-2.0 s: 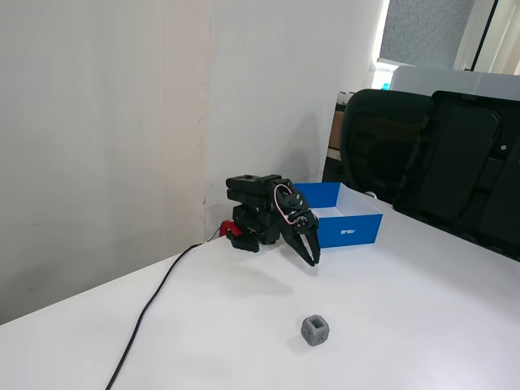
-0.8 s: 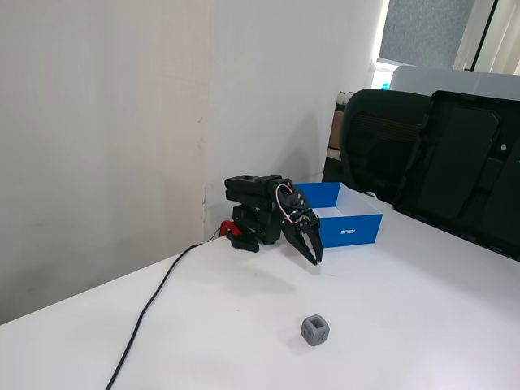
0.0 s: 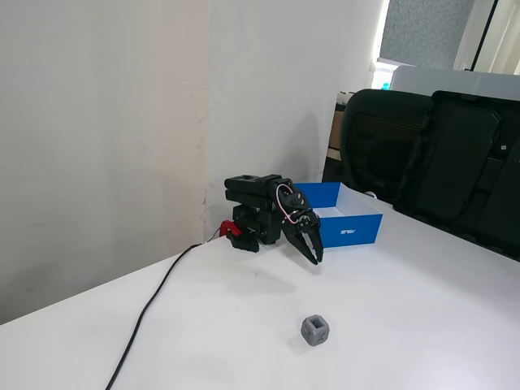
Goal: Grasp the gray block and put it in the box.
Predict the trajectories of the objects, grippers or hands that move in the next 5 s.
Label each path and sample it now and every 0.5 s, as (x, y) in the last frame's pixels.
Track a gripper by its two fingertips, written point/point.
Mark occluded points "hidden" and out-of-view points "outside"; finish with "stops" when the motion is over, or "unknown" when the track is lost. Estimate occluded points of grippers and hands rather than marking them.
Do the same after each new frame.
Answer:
black robot gripper: (316, 264)/(320, 262) (310, 266)/(314, 265) (303, 261)/(306, 260) (292, 256)/(296, 257) (292, 259)/(305, 265) (291, 273)/(305, 284) (296, 279)/(316, 292) (298, 287)/(319, 303) (300, 295)/(319, 314) (304, 307)/(324, 331) (310, 305)/(329, 328)

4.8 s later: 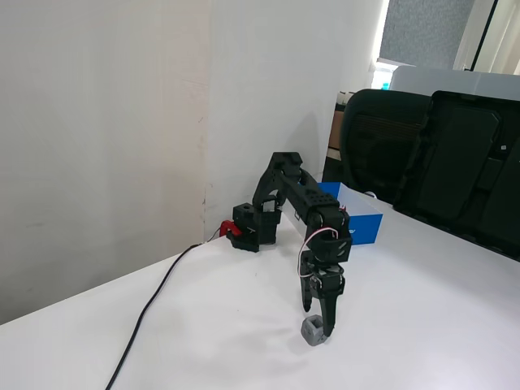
gray hollow block: (315, 330) (321, 309) (327, 287) (336, 257) (349, 212) (341, 199) (337, 196) (336, 196) hidden hidden hidden
black robot gripper: (307, 311)/(327, 336) (313, 296)/(332, 317) (320, 280)/(337, 297) (328, 255)/(345, 265) (340, 215)/(359, 215) (332, 203)/(348, 199) (330, 201)/(343, 196) (331, 201)/(345, 196) (335, 202)/(350, 197) (346, 204)/(356, 201) (354, 214)/(359, 213)

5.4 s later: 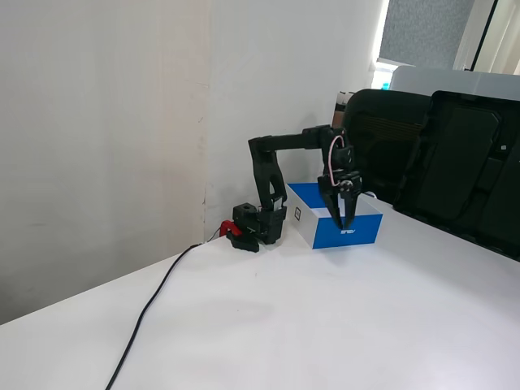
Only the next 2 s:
black robot gripper: (341, 230)/(346, 228) (323, 256)/(328, 255) (311, 276)/(316, 276) (320, 271)/(324, 269) (323, 266)/(327, 264)

